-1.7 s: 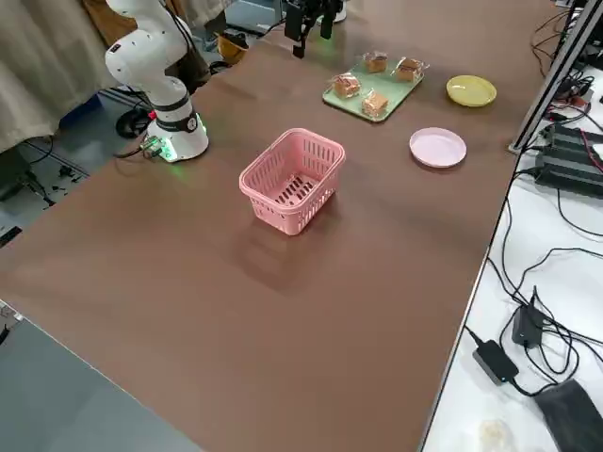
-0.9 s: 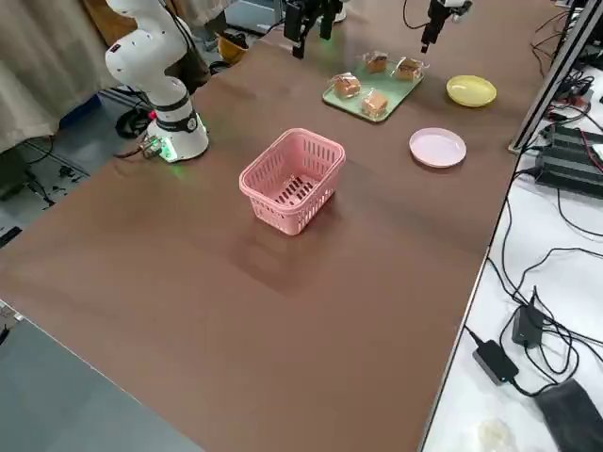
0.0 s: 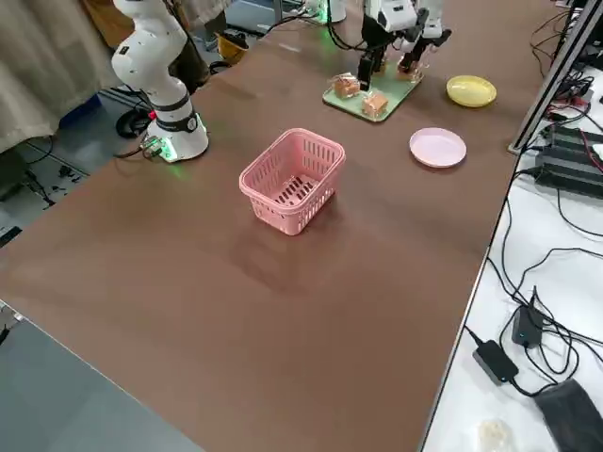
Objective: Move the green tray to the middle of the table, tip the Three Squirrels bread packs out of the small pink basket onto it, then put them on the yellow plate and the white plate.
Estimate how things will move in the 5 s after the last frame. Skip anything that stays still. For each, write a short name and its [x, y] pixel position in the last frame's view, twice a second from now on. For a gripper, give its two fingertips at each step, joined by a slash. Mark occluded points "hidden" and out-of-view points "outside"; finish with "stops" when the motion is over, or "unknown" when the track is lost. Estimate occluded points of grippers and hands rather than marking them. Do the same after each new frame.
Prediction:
wrapped bread pack: [409, 69] [409, 69] [409, 69] [412, 69] [412, 69] [413, 69] [431, 67] [454, 65] [473, 66] [472, 78] [471, 82]
wrapped bread pack: [374, 104] [374, 104] [374, 104] [374, 104] [374, 104] [374, 104] [374, 103] [373, 103] [373, 103] [373, 103] [393, 108]
robot's left gripper: [406, 72]/[415, 62] [402, 78]/[412, 68] [407, 77]/[417, 66] [413, 73]/[423, 63] [405, 80]/[416, 69] [404, 81]/[414, 72] [414, 73]/[420, 67] [458, 51]/[462, 45] [470, 76]/[475, 70] [473, 83]/[478, 76] [467, 89]/[475, 79]
robot's right gripper: [364, 89]/[374, 70] [364, 96]/[375, 80] [364, 105]/[377, 91] [373, 104]/[386, 90] [372, 106]/[384, 93] [369, 106]/[381, 93] [372, 104]/[384, 92] [369, 107]/[380, 95] [372, 106]/[382, 93] [370, 111]/[379, 99] [376, 107]/[380, 101]

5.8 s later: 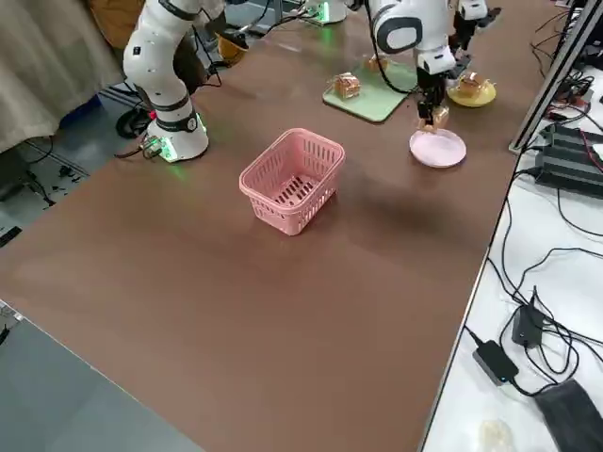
wrapped bread pack: [433, 119] [435, 127] [436, 135] [436, 141] stops
wrapped bread pack: [375, 62] [375, 62] [375, 62] [375, 62] [375, 62] [377, 62] [378, 62] [379, 63] [380, 64] [386, 61] [393, 58]
robot's left gripper: [452, 61]/[464, 49] [393, 51]/[411, 43] [366, 58]/[385, 52] [366, 55]/[386, 50] [363, 59]/[383, 55] [367, 65]/[386, 61] [375, 63]/[393, 57] [377, 60]/[395, 54] [371, 67]/[389, 61] [369, 70]/[387, 65] [373, 71]/[386, 66]
robot's right gripper: [430, 124]/[436, 115] [450, 132]/[455, 123] [445, 143]/[448, 134] [434, 146]/[438, 133] [430, 133]/[439, 117] [410, 96]/[421, 84] [379, 79]/[391, 67] [351, 79]/[367, 68] [340, 77]/[356, 68] [342, 86]/[357, 76] [338, 93]/[354, 84]

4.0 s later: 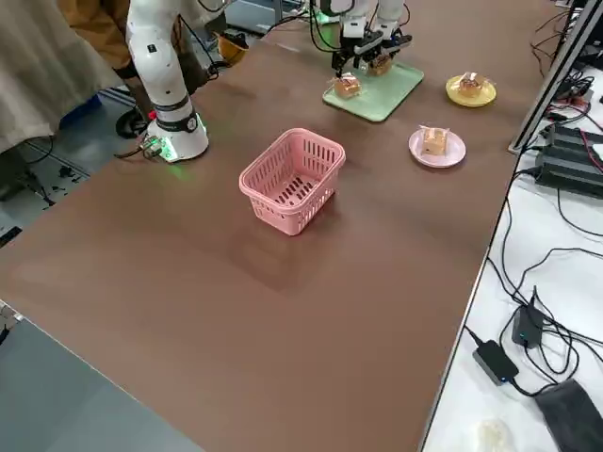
wrapped bread pack: [380, 64] [386, 61] [393, 58] [399, 55] [430, 52] [461, 49] [486, 48] [482, 58] [479, 68] [478, 73] [480, 75]
wrapped bread pack: [346, 86] [346, 86] [346, 87] [346, 88] [377, 95] [409, 102] [435, 110] [438, 118] [441, 126] [442, 131] [442, 133]
robot's left gripper: [371, 67]/[389, 61] [369, 70]/[387, 65] [373, 71]/[386, 66] [395, 62]/[405, 57] [441, 45]/[449, 39] [470, 47]/[477, 42] [484, 54]/[490, 48] [483, 62]/[489, 57] [472, 79]/[478, 73] [473, 84]/[482, 76] [471, 86]/[482, 76]
robot's right gripper: [340, 77]/[356, 68] [342, 86]/[357, 76] [338, 93]/[354, 84] [341, 94]/[353, 88] [372, 95]/[382, 89] [412, 103]/[420, 95] [431, 120]/[438, 113] [436, 131]/[442, 124] [441, 135]/[446, 127] [438, 138]/[445, 126] [436, 139]/[446, 123]

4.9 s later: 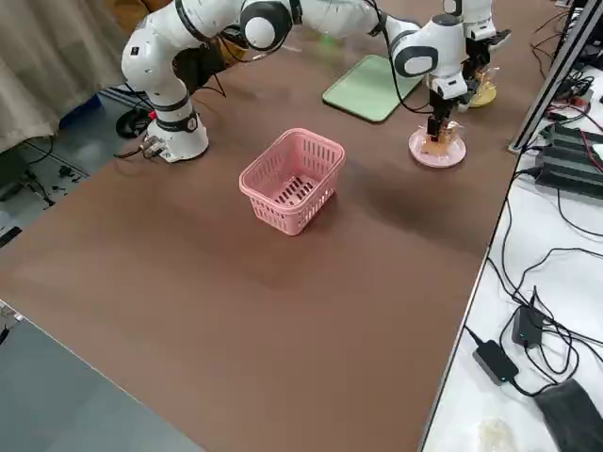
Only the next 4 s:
robot's left gripper: [471, 86]/[482, 76] [474, 84]/[484, 74] [477, 73]/[486, 64] [481, 38]/[490, 27] outside outside outside stops
robot's right gripper: [436, 139]/[446, 123] [439, 135]/[449, 119] [437, 131]/[447, 115] [433, 129]/[443, 114] [429, 128]/[439, 113] [426, 124]/[435, 109] [424, 110]/[434, 96] [421, 80]/[435, 64] [367, 79]/[383, 59]

